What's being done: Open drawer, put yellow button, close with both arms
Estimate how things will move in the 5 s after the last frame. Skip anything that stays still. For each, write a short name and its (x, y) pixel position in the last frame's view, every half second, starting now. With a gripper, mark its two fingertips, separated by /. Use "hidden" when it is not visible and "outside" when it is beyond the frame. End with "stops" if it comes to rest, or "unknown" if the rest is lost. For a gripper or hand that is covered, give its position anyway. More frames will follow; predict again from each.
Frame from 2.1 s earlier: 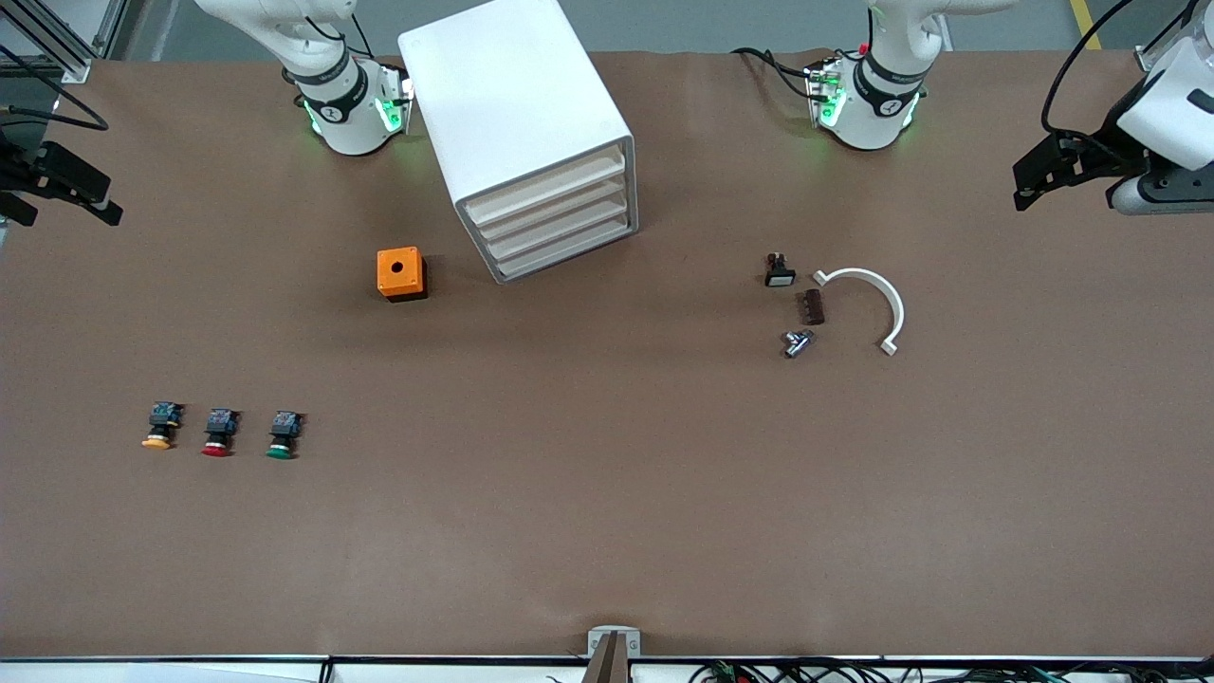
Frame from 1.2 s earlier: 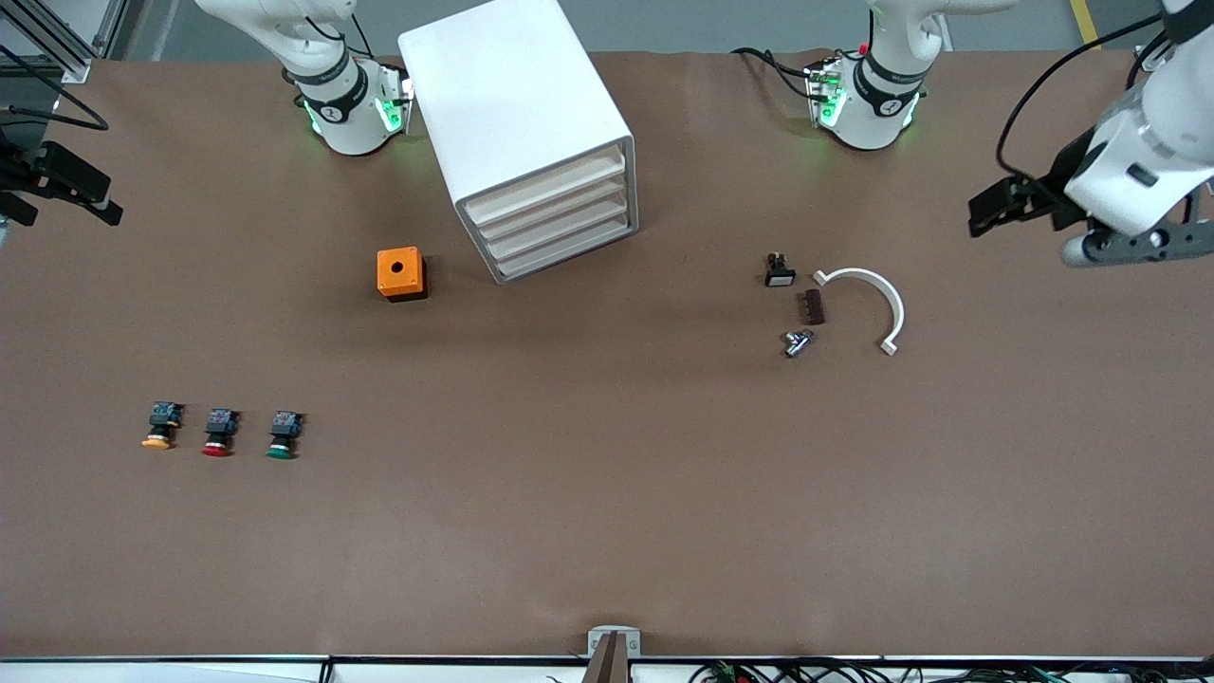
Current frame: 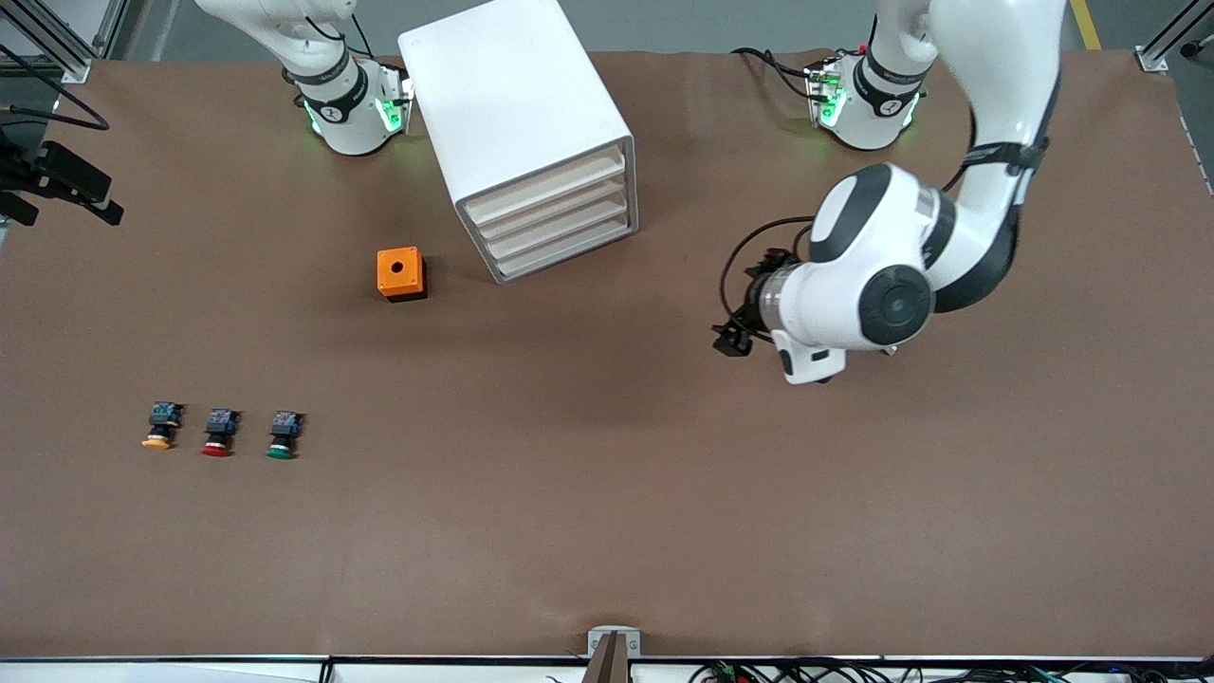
white drawer: (522, 125) (522, 125) (522, 125) (522, 125) (522, 125) (528, 142) (551, 191) (565, 219) stops
robot's left gripper: (719, 329)/(748, 276) (658, 302)/(665, 243) (601, 269)/(598, 216) (569, 232)/(562, 193) (554, 208)/(548, 183) (550, 195)/(548, 188) (587, 260)/(585, 254) (598, 298)/(593, 275) (648, 360)/(638, 315) (755, 396)/(746, 339) (814, 365)/(820, 298)
robot's right gripper: (38, 219)/(117, 218) (37, 219)/(116, 218) (29, 218)/(108, 218) (29, 224)/(107, 225) (61, 294)/(134, 295) (78, 364)/(143, 367) (104, 392)/(162, 392) (156, 397)/(204, 395) (162, 410)/(210, 403) (147, 404)/(195, 397) (137, 408)/(188, 399)

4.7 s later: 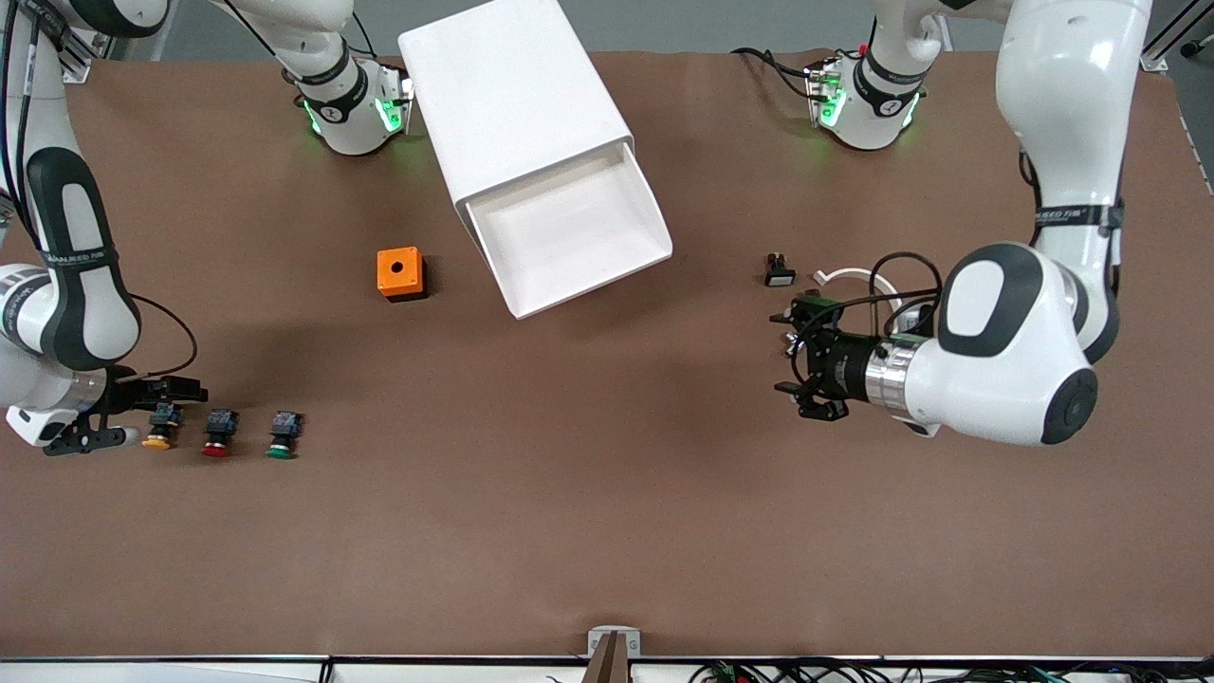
yellow push button: (163, 425) (163, 425) (163, 425) (163, 425) (163, 425) (163, 425) (163, 425) (162, 423) (174, 413) (274, 370) (436, 298)
robot's left gripper: (780, 383)/(775, 321) (820, 348)/(838, 282) (838, 327)/(872, 267) (829, 313)/(874, 262) (822, 306)/(873, 261) (819, 304)/(870, 260) (818, 304)/(869, 259) (817, 303)/(868, 259) (820, 299)/(871, 255) stops
robot's right gripper: (154, 403)/(201, 395) (110, 402)/(162, 394) (87, 406)/(139, 408) (85, 405)/(133, 411) (107, 417)/(156, 421) (120, 425)/(168, 430) (143, 411)/(188, 417) (160, 411)/(183, 414) (166, 397)/(185, 404) (273, 347)/(291, 363) (482, 265)/(496, 286)

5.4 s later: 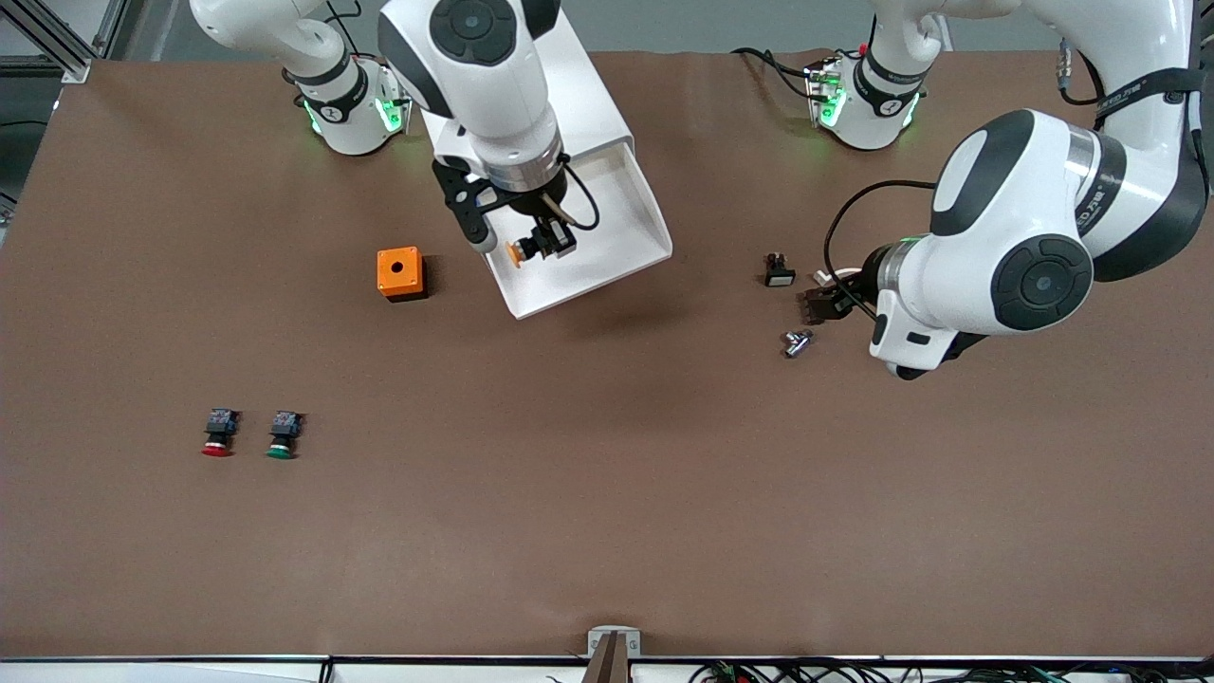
yellow push button: (531, 247) (547, 249) (564, 254) (572, 258) (575, 261) (567, 248) hidden hidden hidden hidden hidden
white drawer: (565, 224) (565, 224) (565, 224) (565, 224) (565, 224) (558, 210) (538, 167) (522, 128) stops
robot's left gripper: (823, 294)/(881, 259) (785, 288)/(848, 267) (713, 309)/(775, 299) (674, 315)/(732, 302) (641, 311)/(695, 293) (598, 288)/(650, 268) (563, 243)/(612, 222) (546, 210)/(594, 188) (556, 227)/(602, 200) (692, 321)/(739, 281) (884, 321)/(945, 286)
robot's right gripper: (549, 228)/(561, 250) (563, 232)/(574, 255) (578, 237)/(587, 259) (591, 231)/(606, 268) (559, 215)/(601, 258) (405, 253)/(467, 280) (178, 328)/(246, 339) (10, 339)/(82, 345) outside/(36, 354) outside/(43, 357) outside/(49, 359)

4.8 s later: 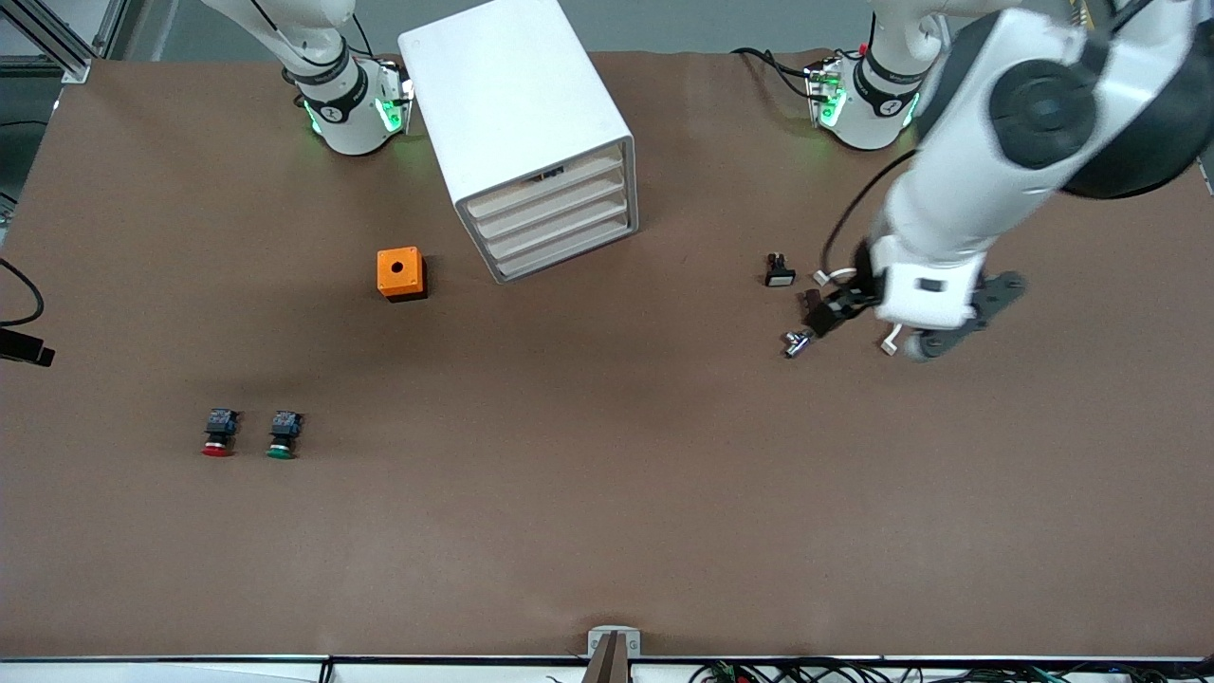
robot's left gripper: (817, 329)/(872, 290) (984, 281)/(1059, 259) (1007, 195)/(1089, 182) (1005, 183)/(1088, 176) (1002, 183)/(1084, 175) stops
robot's right gripper: outside/(46, 358) outside/(55, 361) outside/(67, 375) (25, 349)/(102, 348) (55, 301)/(137, 293) (49, 284)/(132, 277) (51, 257)/(131, 254) (35, 221)/(116, 220) (48, 224)/(129, 221) (44, 227)/(121, 226) (42, 227)/(118, 226)

